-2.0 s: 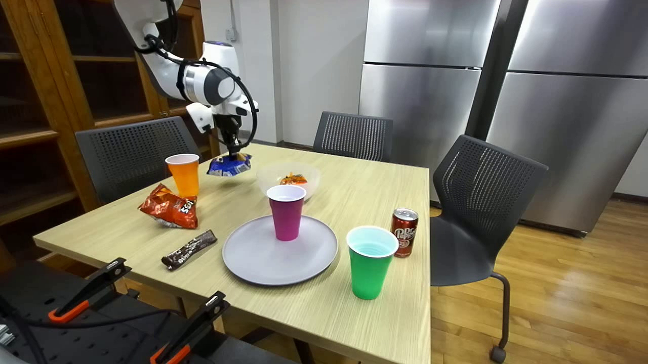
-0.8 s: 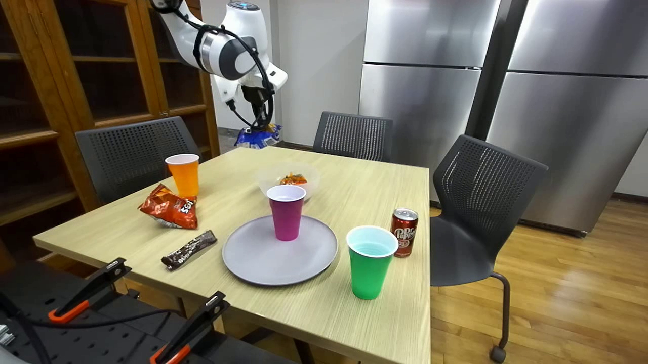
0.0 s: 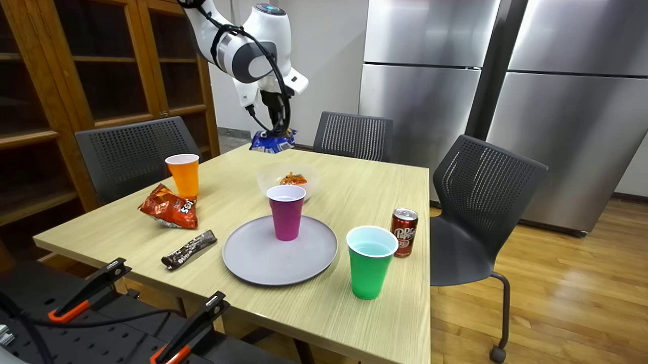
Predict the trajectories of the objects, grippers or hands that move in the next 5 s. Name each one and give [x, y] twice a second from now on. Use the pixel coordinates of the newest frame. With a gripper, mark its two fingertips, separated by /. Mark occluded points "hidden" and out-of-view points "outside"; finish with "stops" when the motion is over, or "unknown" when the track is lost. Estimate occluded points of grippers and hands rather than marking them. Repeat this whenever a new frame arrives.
blue snack bag: [273, 141] [281, 152] [280, 164] stops
gripper: [278, 135]/[278, 135] [286, 144]/[286, 144] [285, 161]/[285, 161] [286, 162]/[285, 161] [289, 163]/[283, 152] [290, 153]/[281, 136] [280, 143]/[268, 126] [261, 142]/[248, 125] [239, 145]/[225, 128] [223, 151]/[207, 134] [211, 156]/[194, 140]

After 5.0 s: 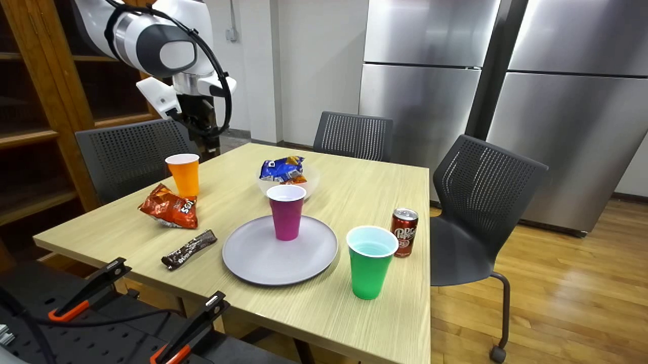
orange plastic cup: [184, 175] [184, 175] [184, 175] [184, 175] [184, 175] [185, 175] [188, 173] [189, 164] [195, 152] [202, 147] [207, 153]
gripper: [211, 156]/[194, 140] [201, 159]/[180, 145] [202, 162]/[180, 151] [206, 165]/[184, 154] [208, 171]/[187, 161] [206, 173]/[192, 167] [200, 170]/[199, 170] [200, 164]/[199, 164] [204, 149]/[204, 149] [213, 144]/[213, 144] [218, 150]/[218, 150]

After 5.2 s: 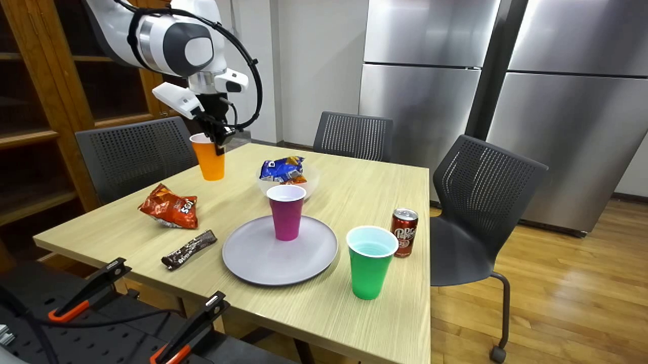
orange plastic cup: [209, 156] [212, 166] [214, 175] [222, 183] [231, 194] [239, 209] [246, 220] [251, 226] [250, 234] [246, 235] [244, 235]
gripper: [220, 154]/[219, 153] [223, 165]/[222, 165] [224, 174]/[223, 173] [230, 180]/[229, 180] [240, 193]/[240, 192] [248, 210]/[247, 209] [255, 219]/[255, 219] [258, 225]/[258, 225] [257, 233]/[256, 232] [260, 237]/[254, 227] [265, 238]/[251, 217]

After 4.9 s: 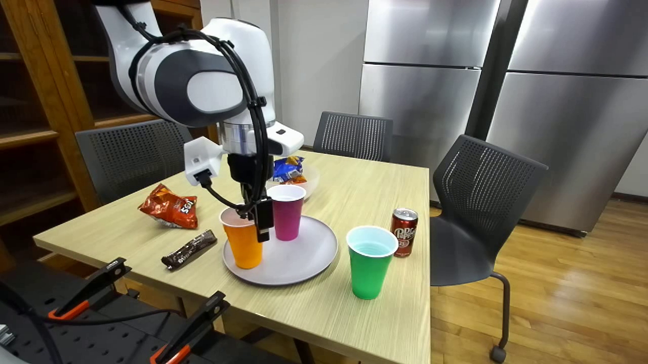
gripper: [263, 239]/[252, 220] [267, 230]/[253, 208] [269, 211]/[253, 191] [254, 186]/[237, 169] [226, 168]/[205, 154] [212, 166]/[190, 152] [200, 180]/[180, 167] [191, 194]/[176, 179] [179, 200]/[171, 181] [182, 204]/[177, 185] [177, 206]/[174, 186]

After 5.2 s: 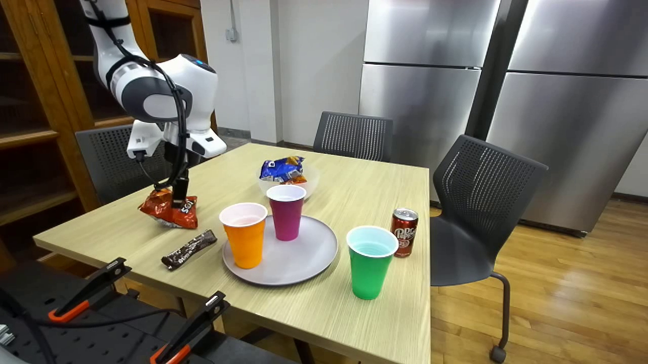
red chip bag: [169, 208] [169, 208] [169, 207] [169, 200] [170, 186] [178, 166] [195, 155] [218, 146] [242, 142] [257, 148] [272, 154]
gripper: [177, 206]/[174, 186] [175, 206]/[174, 192] [173, 201]/[173, 200] [174, 198]/[174, 198] [172, 181]/[172, 181] [182, 159]/[181, 159] [198, 148]/[198, 147] [221, 140]/[221, 140] [245, 134]/[245, 134] [260, 142]/[260, 142] [273, 148]/[273, 148]

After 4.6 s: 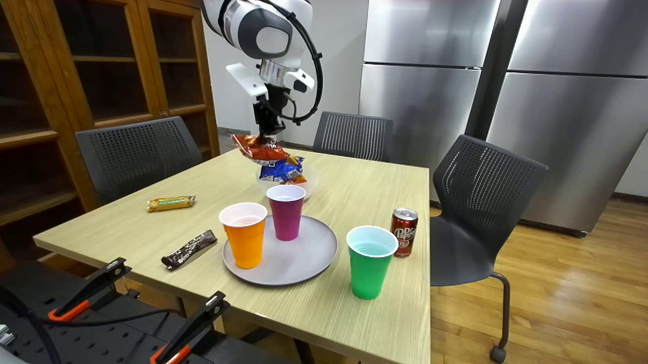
red chip bag: [260, 150] [274, 155] [277, 160] [282, 165] stops
gripper: [263, 143]/[263, 143] [275, 149]/[275, 149] [281, 155]/[281, 154] [286, 162]/[286, 162] [289, 165]/[288, 165] [294, 167]/[286, 159] [300, 163]/[285, 147] [310, 153]/[295, 137] [324, 151]/[309, 135] [339, 153]/[322, 137] [360, 163]/[340, 148]

